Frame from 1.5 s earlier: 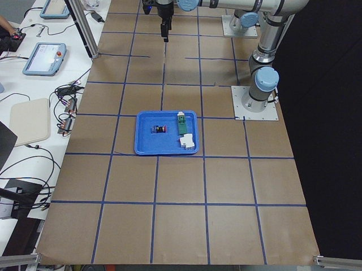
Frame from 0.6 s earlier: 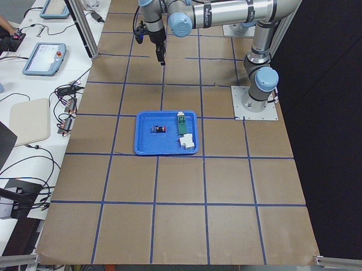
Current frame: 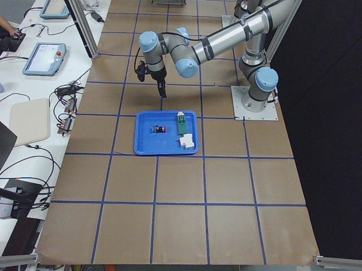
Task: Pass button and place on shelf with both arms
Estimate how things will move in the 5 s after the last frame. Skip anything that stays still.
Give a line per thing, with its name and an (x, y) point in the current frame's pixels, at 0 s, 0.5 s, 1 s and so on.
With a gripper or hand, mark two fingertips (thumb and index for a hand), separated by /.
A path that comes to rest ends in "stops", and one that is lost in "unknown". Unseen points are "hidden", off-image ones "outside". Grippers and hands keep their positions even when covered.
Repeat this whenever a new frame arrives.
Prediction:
red and black push button: (159, 129) (159, 129) (159, 129) (159, 129) (157, 123) (153, 112) (152, 64) hidden hidden hidden hidden
human hand: (18, 33)/(20, 36) (18, 22)/(21, 28) (18, 12)/(23, 20) (19, 11)/(23, 19) (20, 11)/(24, 19) (20, 11)/(24, 19) (18, 30)/(20, 33) (18, 33)/(19, 36) stops
robot's left gripper: (165, 96)/(164, 84) (163, 122)/(164, 108) (161, 134)/(163, 120) (161, 134)/(163, 124) (159, 129)/(161, 124) (151, 103)/(155, 100) (150, 63)/(155, 62) (154, 28)/(159, 29) (159, 2)/(165, 3) outside outside

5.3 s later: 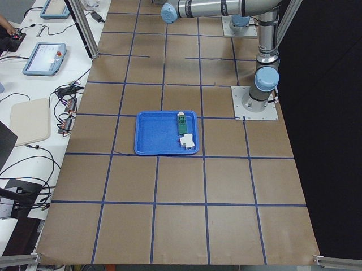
robot's left gripper: outside outside outside outside outside outside outside outside (157, 20)/(171, 14) (159, 33)/(172, 25) (164, 43)/(174, 33)

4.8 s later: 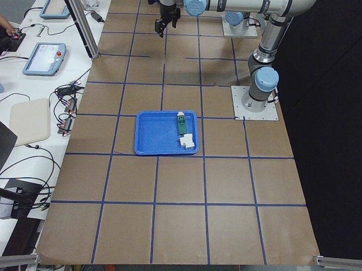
robot's left gripper: (162, 38)/(174, 29) (168, 48)/(175, 37) (172, 48)/(175, 37) stops

